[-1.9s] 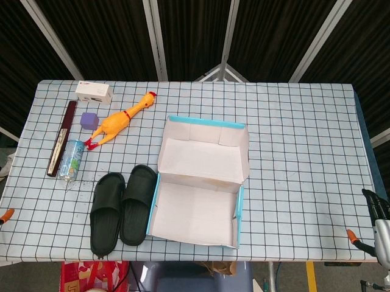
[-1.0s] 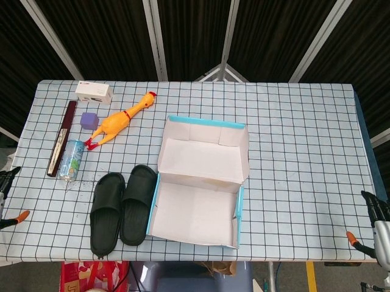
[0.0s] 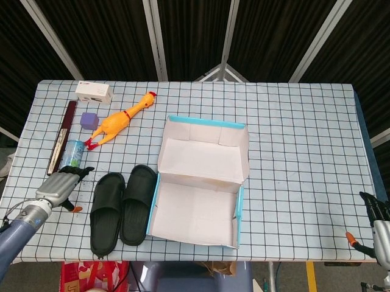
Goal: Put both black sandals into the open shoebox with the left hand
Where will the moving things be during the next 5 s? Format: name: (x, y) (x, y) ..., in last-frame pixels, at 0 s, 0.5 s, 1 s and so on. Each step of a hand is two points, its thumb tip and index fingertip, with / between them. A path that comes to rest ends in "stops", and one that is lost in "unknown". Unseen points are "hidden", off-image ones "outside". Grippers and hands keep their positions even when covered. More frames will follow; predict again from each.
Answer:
black sandal: (107, 214) (107, 214) (107, 215) (106, 215) (102, 204) (88, 190) (102, 158) (161, 170) (179, 204) (198, 198) (197, 188)
left robot hand: (82, 209)/(94, 169) (95, 210)/(107, 173) (102, 212)/(115, 174) (103, 209)/(115, 171) (100, 197)/(107, 171) (88, 182)/(94, 162) (99, 161)/(118, 139) (154, 184)/(197, 166) (193, 205)/(235, 208) (203, 199)/(241, 207) (199, 190)/(235, 193)

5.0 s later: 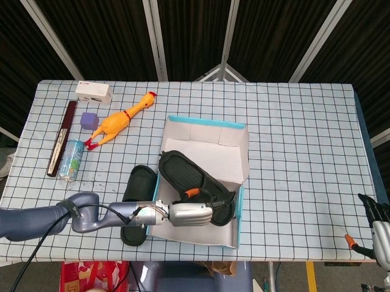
black sandal: (197, 188) (193, 209) stops
left robot hand: (199, 190)/(235, 193) (204, 197)/(235, 190) (199, 198)/(227, 183) (161, 190)/(177, 165) (113, 192)/(126, 156) (113, 197)/(122, 161) (125, 197)/(133, 158) (124, 195)/(136, 158) (125, 195)/(142, 161) (130, 202)/(147, 169) (131, 204)/(148, 172)

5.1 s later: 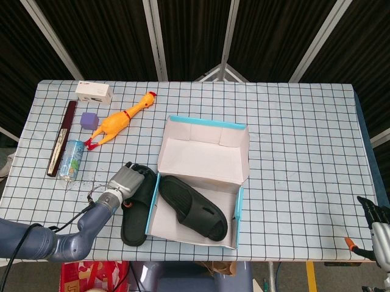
black sandal: (138, 205) (138, 205) (136, 205) (125, 197) (117, 177) (146, 163) (189, 187) (204, 208) (204, 218) (198, 220) (194, 221)
left robot hand: (131, 204)/(147, 172) (129, 203)/(145, 170) (128, 201)/(143, 169) (120, 195)/(134, 164) (114, 180)/(131, 153) (142, 174)/(168, 156) (178, 197)/(217, 188) (190, 215)/(235, 210) (191, 224)/(235, 221) (187, 226)/(230, 228) (184, 226)/(226, 229)
right robot hand: (346, 238)/(358, 197) (347, 238)/(358, 197) (346, 238)/(358, 197) (347, 238)/(358, 197) (346, 239)/(357, 198) (345, 240)/(356, 198) (347, 240)/(358, 198) (348, 240)/(360, 199) (350, 240)/(362, 199) (351, 240)/(364, 199) (352, 240)/(366, 199)

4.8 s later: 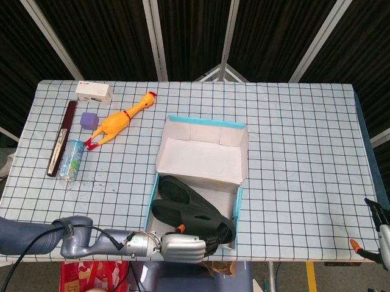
black sandal: (191, 209) (191, 208) (190, 208) (187, 208) (183, 206) (181, 204) (176, 202) (172, 200) (170, 199) (171, 198) (174, 198)
black sandal: (194, 221) (195, 222) (192, 223) (189, 222) (185, 222) (182, 221) (177, 221) (174, 220) (176, 217) (180, 215) (183, 215)
open blue and white shoebox: (198, 182) (198, 182) (198, 182) (195, 181) (190, 180) (186, 180) (180, 181) (174, 180) (169, 178) (169, 177) (172, 177)
left robot hand: (183, 225)/(225, 228) (185, 227)/(227, 230) (184, 227)/(225, 231) (182, 228)/(222, 230) (180, 230)/(220, 229) (180, 228)/(219, 226) (179, 227)/(217, 223) (178, 225)/(216, 221) (183, 218)/(219, 210) (188, 213)/(225, 205) (188, 213)/(228, 207)

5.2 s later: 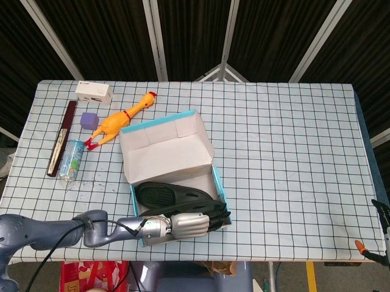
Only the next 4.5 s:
left robot hand: (187, 212)/(229, 208) (180, 212)/(222, 204) (174, 213)/(216, 207) (164, 208)/(204, 201) (161, 208)/(187, 193) (166, 210)/(181, 194) (168, 209)/(180, 197) (165, 210)/(182, 194) (117, 201)/(129, 174) (46, 202)/(43, 165)

